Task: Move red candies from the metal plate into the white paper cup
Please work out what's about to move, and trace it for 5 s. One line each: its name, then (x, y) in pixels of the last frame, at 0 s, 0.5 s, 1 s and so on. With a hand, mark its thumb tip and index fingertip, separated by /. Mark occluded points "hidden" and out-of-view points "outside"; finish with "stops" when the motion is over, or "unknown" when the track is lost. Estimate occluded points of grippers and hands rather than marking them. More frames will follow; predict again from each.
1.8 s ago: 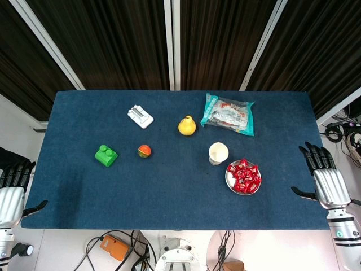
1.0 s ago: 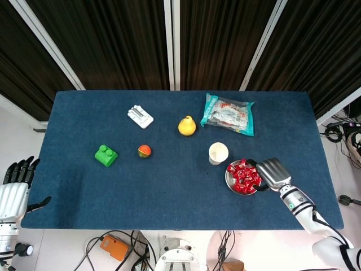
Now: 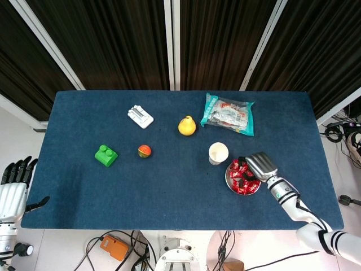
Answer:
red wrapped candy: (242, 169) (232, 156) (222, 151) (216, 152) (215, 152) (215, 152) (215, 152) (215, 156) stops
red wrapped candy: (241, 184) (240, 183) (240, 183) (240, 183) (240, 183) (241, 184) (241, 180) (236, 158) (221, 147) (218, 154) (218, 154)
right robot hand: (244, 174)/(240, 164) (232, 160)/(229, 151) (224, 156)/(220, 144) (235, 165)/(229, 147) (242, 188)/(236, 171) (243, 193)/(239, 180) (243, 186)/(240, 174) (236, 162)/(234, 153) (222, 151)/(219, 143) (225, 158)/(220, 138) (235, 168)/(230, 150)

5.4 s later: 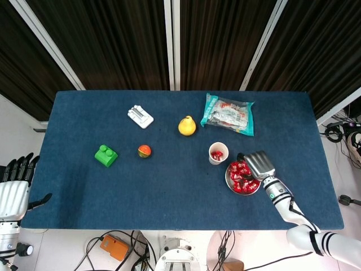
red wrapped candy: (234, 168) (233, 168) (236, 168) (230, 160) (219, 149) (214, 152) (215, 154) stops
red wrapped candy: (236, 185) (233, 183) (233, 183) (235, 183) (235, 183) (235, 183) (235, 183) (235, 183) (237, 181) (231, 166) (220, 148)
right robot hand: (243, 176)/(238, 160) (236, 175)/(233, 161) (235, 173)/(233, 163) (229, 165)/(228, 156) (217, 154)/(217, 146) (220, 152)/(217, 141) (234, 173)/(230, 161) (239, 186)/(234, 174) (237, 186)/(234, 176) (229, 171)/(228, 162) (221, 152)/(219, 142)

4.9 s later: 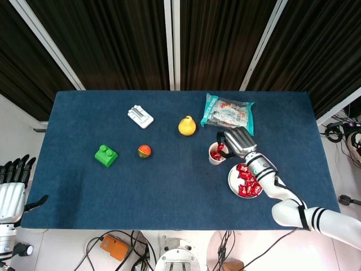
red wrapped candy: (244, 175) (244, 175) (244, 175) (245, 176) (247, 177) (235, 162) (222, 154) (216, 154) stops
red wrapped candy: (243, 191) (243, 191) (243, 191) (242, 191) (241, 190) (241, 190) (241, 190) (241, 190) (241, 190) (241, 191) (238, 181)
right robot hand: (220, 152)/(219, 143) (223, 154)/(219, 137) (248, 180)/(243, 165) (245, 183)/(240, 170) (244, 182)/(243, 173) (232, 166)/(230, 159) (222, 157)/(219, 148) (220, 157)/(216, 144) (240, 180)/(234, 167) (246, 195)/(239, 185) (241, 185)/(235, 176)

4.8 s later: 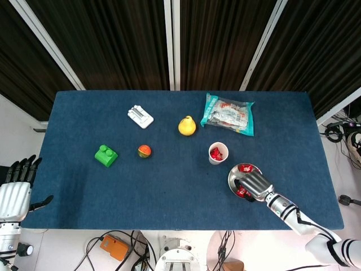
red wrapped candy: (241, 191) (235, 165) (223, 152) (217, 151) stops
red wrapped candy: hidden (259, 182) hidden (259, 182) (259, 182) (259, 181) (260, 182) (260, 181) (258, 179) (241, 157) (223, 151)
left robot hand: (52, 196)/(41, 158) (51, 196)/(39, 158) (50, 196)/(37, 158) (50, 195)/(38, 158) (52, 195)/(40, 157) (51, 195)/(39, 158) (50, 196)/(37, 158) (48, 195)/(36, 158) stops
right robot hand: (245, 195)/(237, 187) (236, 169)/(232, 160) (225, 156)/(221, 145) (234, 161)/(229, 148) (256, 177)/(251, 162) (262, 185)/(258, 168) (261, 186)/(258, 172) (260, 186)/(258, 176) (256, 183)/(256, 175) (240, 161)/(239, 153) (222, 155)/(221, 147)

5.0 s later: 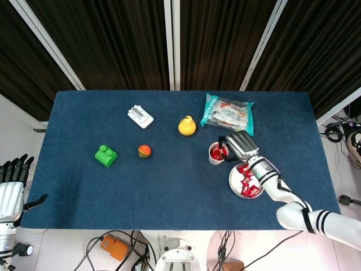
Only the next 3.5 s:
red wrapped candy: (246, 181) (246, 181) (246, 181) (246, 181) (247, 178) (232, 158) (221, 151) (219, 150)
right robot hand: (222, 155)/(221, 147) (226, 160)/(219, 142) (257, 183)/(250, 169) (253, 183)/(243, 170) (248, 181)/(244, 172) (231, 162)/(230, 153) (218, 155)/(218, 147) (217, 154)/(213, 143)

